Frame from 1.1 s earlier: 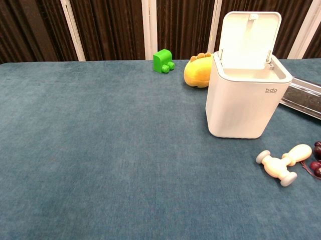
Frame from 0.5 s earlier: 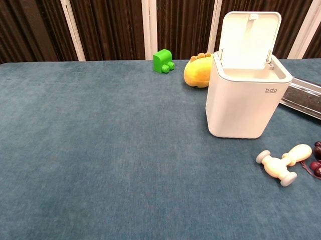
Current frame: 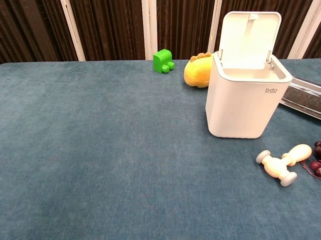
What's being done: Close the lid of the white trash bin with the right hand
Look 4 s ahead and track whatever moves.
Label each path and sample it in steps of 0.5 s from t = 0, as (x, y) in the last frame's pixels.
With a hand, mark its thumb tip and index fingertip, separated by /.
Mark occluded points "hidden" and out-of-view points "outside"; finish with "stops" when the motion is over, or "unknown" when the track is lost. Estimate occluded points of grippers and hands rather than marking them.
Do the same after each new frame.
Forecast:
white trash bin lid: (248, 41) (248, 41) (248, 41) (249, 41) (249, 46) (250, 55) (250, 64) stops
right robot hand: outside (318, 22)/(303, 0) (277, 37)/(255, 2) (276, 45)/(252, 16) (279, 56)/(250, 30) (288, 73)/(253, 51) (295, 92)/(257, 70) (297, 98)/(258, 75) (304, 67)/(282, 38)

